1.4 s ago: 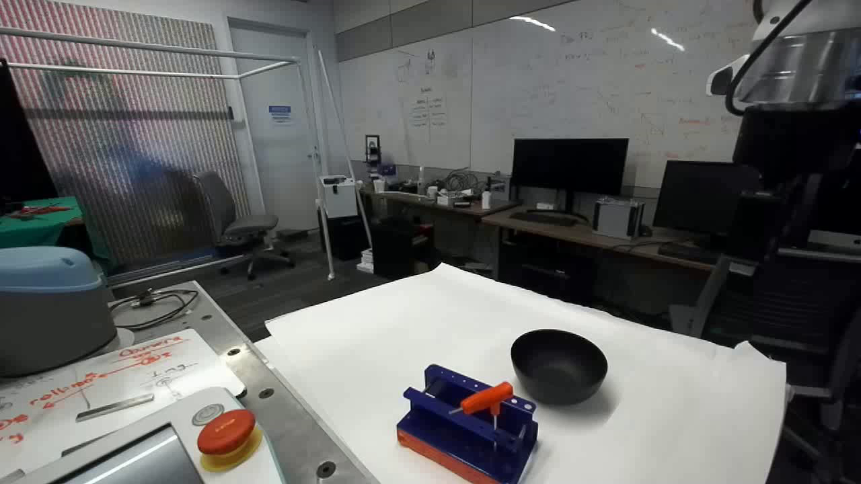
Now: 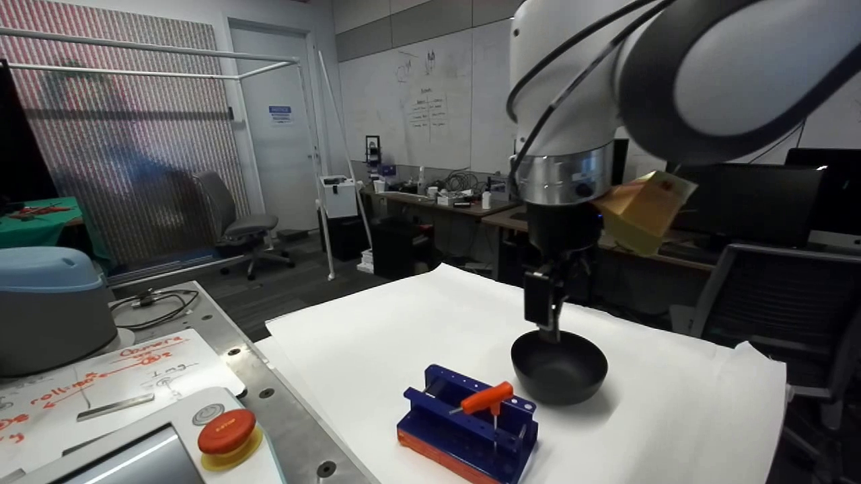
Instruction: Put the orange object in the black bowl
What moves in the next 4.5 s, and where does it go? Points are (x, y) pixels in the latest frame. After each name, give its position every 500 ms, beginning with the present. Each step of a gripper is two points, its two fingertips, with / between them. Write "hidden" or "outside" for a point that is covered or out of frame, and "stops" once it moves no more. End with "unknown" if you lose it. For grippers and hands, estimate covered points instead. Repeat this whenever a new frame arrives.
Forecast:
orange T-handle hex key: (488, 402) (488, 402) (488, 402) (487, 375) (485, 348) (491, 325) (525, 319) (543, 325) (514, 361) (513, 356)
black robot gripper: (546, 342)/(558, 320) (487, 385)/(504, 354) (499, 401)/(503, 380) (497, 378)/(501, 361) (494, 355)/(498, 341) (497, 334)/(502, 324) (519, 326)/(530, 316) (533, 321)/(551, 315) (517, 333)/(551, 328) (511, 340)/(564, 311)

